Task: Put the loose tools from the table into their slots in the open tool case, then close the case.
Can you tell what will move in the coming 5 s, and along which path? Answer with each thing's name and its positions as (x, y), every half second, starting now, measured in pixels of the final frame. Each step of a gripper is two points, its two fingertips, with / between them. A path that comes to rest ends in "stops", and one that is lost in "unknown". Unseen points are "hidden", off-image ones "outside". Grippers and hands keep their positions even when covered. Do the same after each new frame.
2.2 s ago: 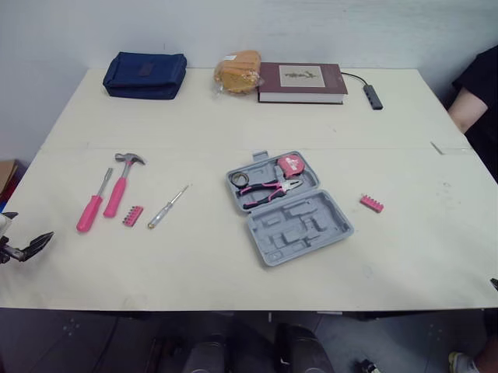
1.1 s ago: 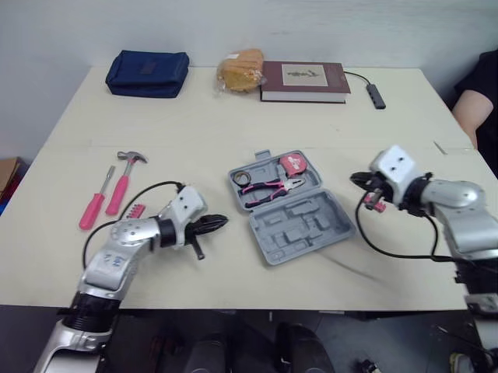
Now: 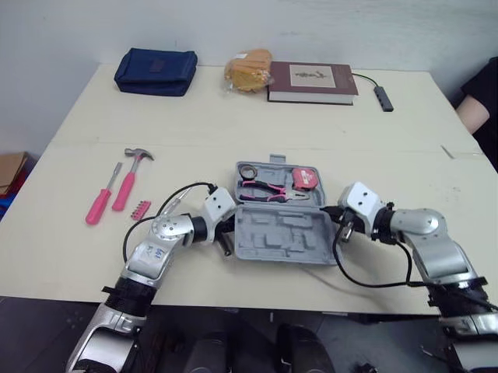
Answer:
grey tool case: (282, 212) (280, 218) (281, 221) (280, 227) (282, 237) (280, 238) (278, 238) (276, 238) (275, 238) (282, 239) (281, 238)
clear tester screwdriver: (175, 202) (176, 202) (177, 202) (177, 202) (178, 202) (174, 204) (172, 206) (170, 206) (168, 206) (178, 202) (227, 217)
left gripper: (244, 221)/(244, 225) (237, 221)/(237, 224) (236, 216)/(236, 219) (240, 218)/(240, 221) (221, 223)/(224, 229) (119, 199)/(139, 217) (40, 215)/(48, 219) (82, 210)/(94, 219) (148, 197)/(170, 217) (167, 202)/(180, 213) (214, 215)/(220, 225)
right gripper: (320, 208)/(320, 211) (323, 221)/(323, 224) (324, 217)/(324, 219) (319, 222)/(320, 224) (337, 232)/(335, 239) (422, 248)/(397, 271) outside outside (347, 214)/(324, 259) (336, 214)/(314, 260) (350, 222)/(327, 266)

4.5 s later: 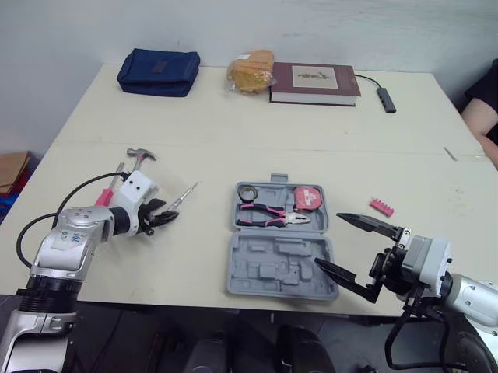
clear tester screwdriver: (178, 202) (227, 217) (276, 232) (276, 240) (272, 238) (272, 239) (272, 240) stops
left gripper: (167, 202)/(180, 213) (214, 215)/(220, 225) (261, 228)/(260, 237) (266, 235)/(265, 243) (265, 233)/(263, 240) (277, 226)/(277, 231) (284, 224)/(285, 228) (276, 235)/(276, 238) (268, 231)/(268, 236) (196, 198)/(204, 214) (41, 201)/(70, 214)
right gripper: (336, 214)/(314, 260) (350, 222)/(327, 266) (364, 230)/(340, 273) (360, 230)/(335, 271) (360, 231)/(334, 273) (359, 233)/(334, 274) (359, 234)/(334, 276) (361, 235)/(335, 277) (370, 237)/(344, 278) (418, 256)/(390, 298) (461, 305)/(442, 354)

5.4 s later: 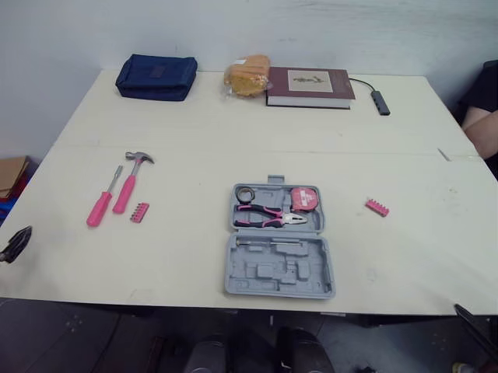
pink-handled hammer: (130, 181) (129, 181) (128, 180) (128, 179) (130, 175) (133, 172) (200, 208) (283, 255) stops
left gripper: (29, 227)/(32, 227) (68, 207)/(77, 209) (107, 187)/(123, 190) (130, 175)/(149, 179) (129, 173)/(145, 177) (129, 171)/(141, 176) (194, 205)/(200, 214) (276, 249)/(274, 263) (279, 254)/(280, 265) (283, 243)/(282, 260) (291, 240)/(287, 258)
right gripper: (454, 305)/(436, 354) (418, 268)/(397, 314) (381, 231)/(359, 275) (358, 209)/(334, 252) (353, 208)/(330, 252) (349, 208)/(326, 252) (362, 228)/(339, 273) (379, 254)/(356, 300) (384, 251)/(354, 295) (381, 252)/(352, 296) (377, 257)/(350, 300)

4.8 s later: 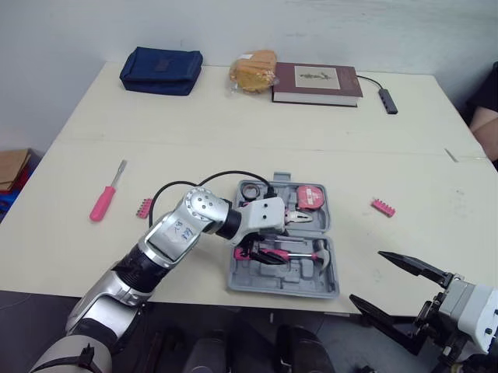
pink bit holder: (145, 208) (146, 208) (147, 209) hidden hidden hidden (140, 214) (138, 214) (137, 214) (139, 214) (141, 214)
left gripper: (289, 235)/(286, 262) (294, 248)/(289, 252) (290, 249)/(288, 252) (266, 231)/(267, 243) (238, 207)/(240, 232) (132, 210)/(135, 225) (26, 220)/(45, 220) (45, 215)/(85, 218) (120, 214)/(148, 224) (127, 213)/(149, 221) (134, 213)/(149, 218)
right gripper: (377, 252)/(349, 295) (377, 265)/(352, 307) (379, 268)/(354, 310) (396, 265)/(369, 306) (416, 261)/(387, 300) (456, 285)/(433, 329) (485, 306)/(468, 357) (448, 273)/(427, 322) (383, 225)/(355, 266) (375, 227)/(349, 268) (367, 229)/(342, 270)

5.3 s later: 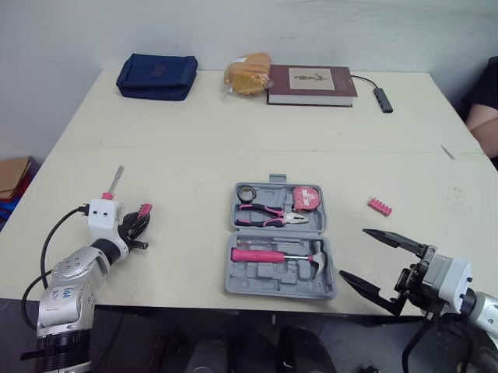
pink bit holder: (142, 214) (194, 216) (233, 246) (245, 267) (247, 267) (251, 263) (250, 263) (249, 265) stops
left gripper: (138, 213)/(149, 216) (193, 212)/(197, 222) (235, 239)/(234, 253) (246, 260)/(244, 274) (246, 261)/(246, 273) (254, 251)/(254, 264) (257, 244)/(255, 255) (250, 255)/(249, 259) (241, 249)/(239, 253) (105, 215)/(128, 232) (63, 195)/(95, 210)
right gripper: (362, 230)/(338, 271) (366, 228)/(342, 271) (367, 232)/(343, 275) (367, 234)/(343, 277) (368, 234)/(343, 277) (368, 237)/(343, 280) (368, 240)/(344, 283) (371, 243)/(346, 285) (391, 246)/(362, 285) (446, 294)/(428, 340) (467, 297)/(460, 326)

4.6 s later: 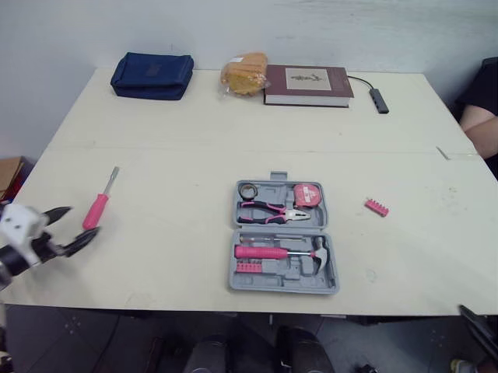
pink bit holder: (377, 207) (374, 206) (373, 204) (374, 204) (372, 203) (370, 204) (367, 206) (318, 241) (295, 264) (298, 263) (294, 262)
left gripper: (72, 207)/(100, 228) (61, 192)/(94, 205) (110, 175)/(138, 193) (206, 168)/(220, 202) (223, 176)/(233, 214) (227, 182)/(234, 221) (234, 193)/(235, 238) (241, 217)/(233, 265) (243, 229)/(231, 275) stops
right gripper: (459, 305)/(444, 354) (469, 295)/(464, 320) (454, 249)/(444, 264) (407, 193)/(383, 214) (384, 198)/(366, 218) (376, 200)/(363, 214) (371, 202)/(363, 212) (320, 235)/(316, 248) (297, 257)/(295, 272) (301, 255)/(299, 270) (296, 255)/(294, 269)

